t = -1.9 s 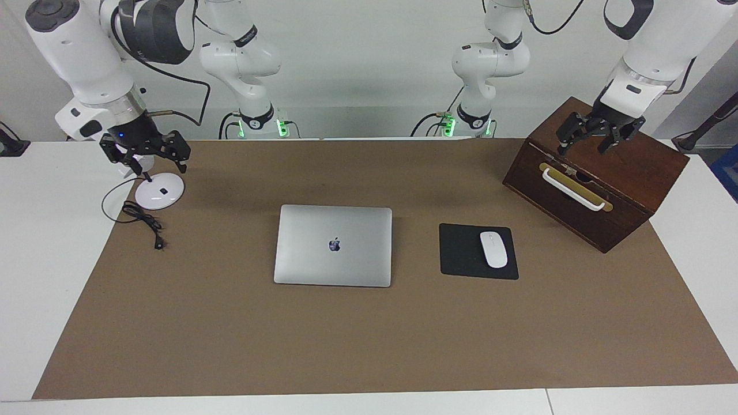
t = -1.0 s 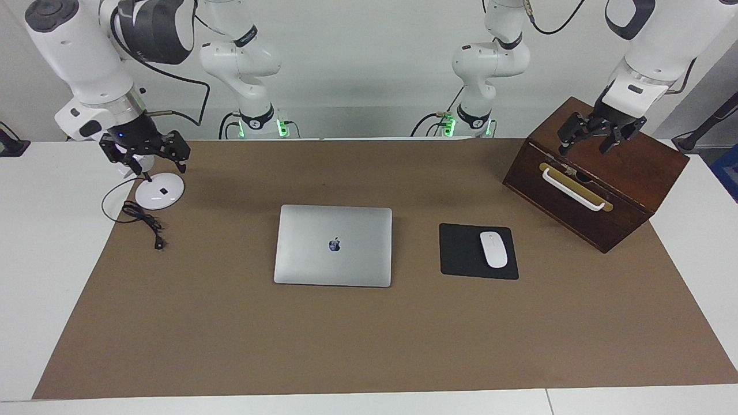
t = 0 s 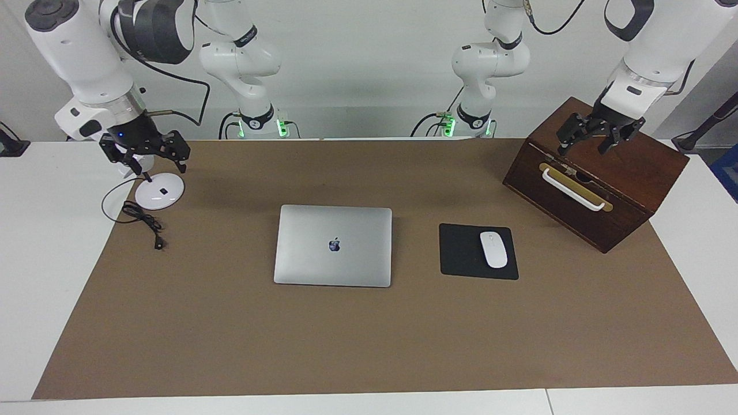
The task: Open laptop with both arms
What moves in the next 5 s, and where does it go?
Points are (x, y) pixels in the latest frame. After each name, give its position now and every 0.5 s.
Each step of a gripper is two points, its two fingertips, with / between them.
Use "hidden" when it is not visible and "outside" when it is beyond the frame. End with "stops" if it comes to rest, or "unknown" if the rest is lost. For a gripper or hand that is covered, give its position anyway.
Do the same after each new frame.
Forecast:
robot's left gripper: (564, 152)/(600, 150) (563, 151)/(600, 150) (564, 151)/(601, 149) (572, 152)/(604, 149) (587, 156)/(588, 155) (582, 179)/(582, 179) (538, 190)/(538, 190) (501, 189)/(501, 189) (462, 187)/(463, 187) (439, 198)/(439, 198) (420, 209)/(421, 209)
robot's right gripper: (140, 172)/(182, 170) (139, 173)/(180, 172) (149, 180)/(170, 180) (169, 201)/(169, 201) (189, 218)/(190, 218) (179, 217)/(208, 214) (210, 212)/(246, 210) (247, 202)/(280, 201) (286, 187)/(317, 186) (307, 182)/(337, 180) (309, 182)/(339, 179)

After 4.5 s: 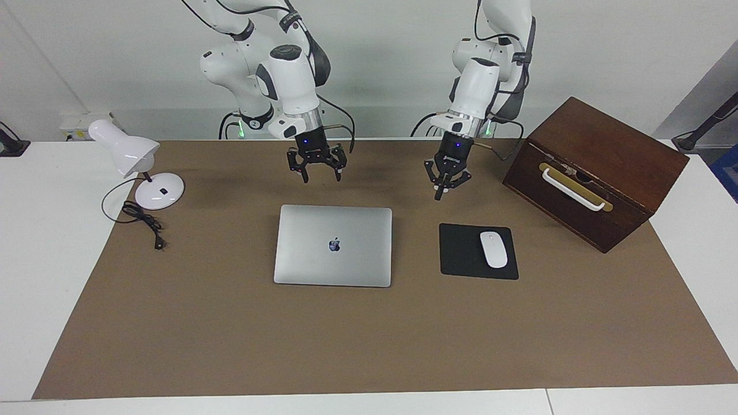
robot's left gripper: (438, 199)/(438, 199) (419, 209)/(420, 209) (403, 205)/(404, 205) (391, 204)/(392, 204) (385, 210)/(385, 210) (381, 216)/(382, 217) (380, 222)/(380, 222) stops
robot's right gripper: (308, 182)/(338, 180) (308, 182)/(339, 179) (310, 187)/(340, 185) (310, 197)/(339, 195) (303, 206)/(333, 204) (301, 211)/(331, 209) (301, 211)/(331, 210) (298, 215)/(330, 214) (293, 222)/(327, 221) (284, 238)/(321, 237) (272, 252)/(312, 249)

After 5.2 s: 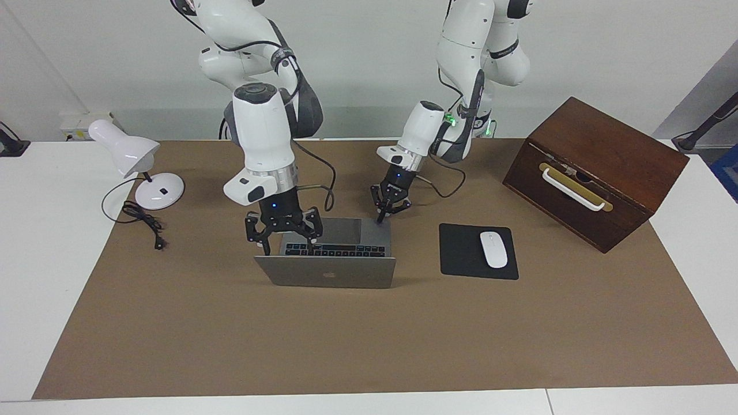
robot's left gripper: (379, 222)/(379, 223) (379, 222)/(379, 223) (379, 223)/(379, 223) (380, 225)/(380, 225) (384, 230)/(384, 230) (397, 216)/(397, 216) (430, 201)/(430, 201) (490, 177)/(490, 177) (517, 168)/(539, 171) (553, 152)/(590, 155) (577, 138)/(616, 140)
robot's right gripper: (269, 255)/(309, 252) (267, 259)/(307, 256) (268, 258)/(309, 255) (269, 253)/(308, 251) (245, 218)/(287, 215) (160, 182)/(205, 179) (152, 178)/(194, 175) stops

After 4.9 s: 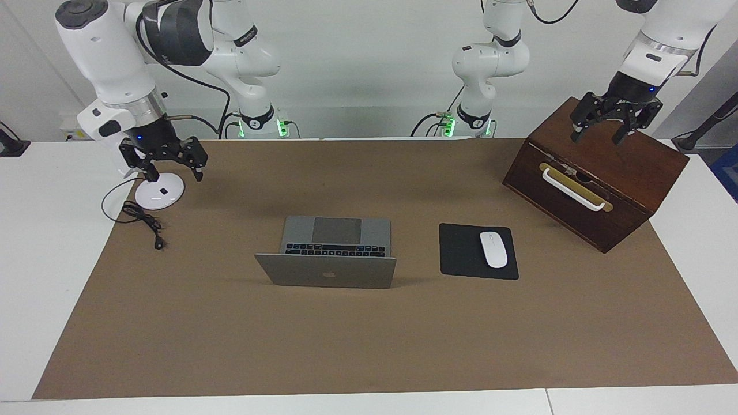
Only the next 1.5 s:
robot's left gripper: (577, 139)/(615, 140) (574, 147)/(611, 148) (567, 154)/(603, 153) (566, 155)/(602, 154)

